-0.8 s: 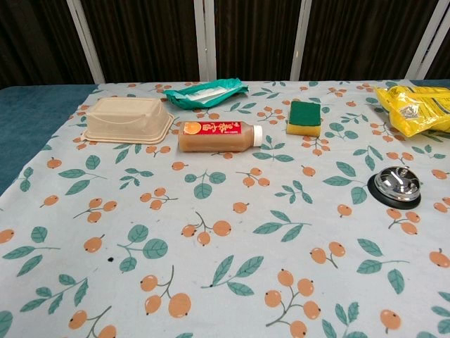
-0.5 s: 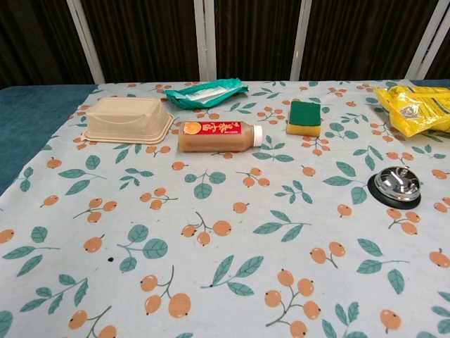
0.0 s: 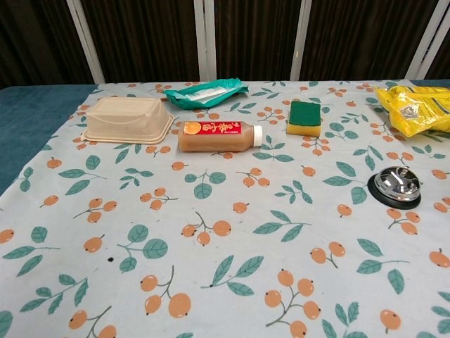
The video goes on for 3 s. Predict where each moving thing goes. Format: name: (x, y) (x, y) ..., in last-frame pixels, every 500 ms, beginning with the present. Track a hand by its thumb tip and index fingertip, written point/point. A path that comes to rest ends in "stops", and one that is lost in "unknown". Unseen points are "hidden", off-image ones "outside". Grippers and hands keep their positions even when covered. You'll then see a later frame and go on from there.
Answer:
five-fingered robot hand: outside (449, 139)/(394, 111) (378, 158)/(335, 136) (374, 163)/(333, 144) (371, 168)/(331, 150) outside outside

